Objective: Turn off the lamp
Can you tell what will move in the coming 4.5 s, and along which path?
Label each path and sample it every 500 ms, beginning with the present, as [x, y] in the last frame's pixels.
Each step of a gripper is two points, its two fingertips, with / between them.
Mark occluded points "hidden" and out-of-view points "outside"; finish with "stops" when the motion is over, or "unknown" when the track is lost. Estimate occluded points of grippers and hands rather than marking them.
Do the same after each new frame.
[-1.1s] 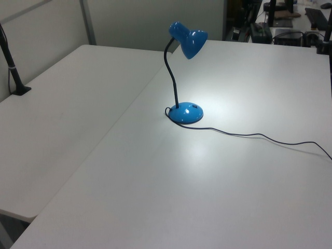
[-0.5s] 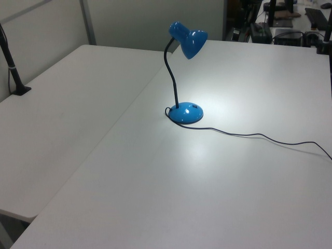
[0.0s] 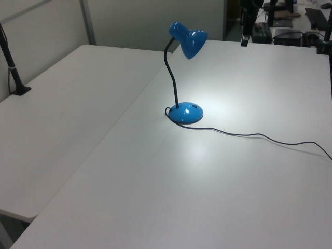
gripper: [244, 35]/[243, 46] [237, 69]/[237, 72] [220, 92]/[220, 93] [203, 100]/[203, 101] [200, 106]/[200, 106] [197, 107]/[197, 107] [197, 107]/[197, 107] [197, 108]/[197, 108] [216, 107]/[216, 108] [240, 75]/[239, 81]

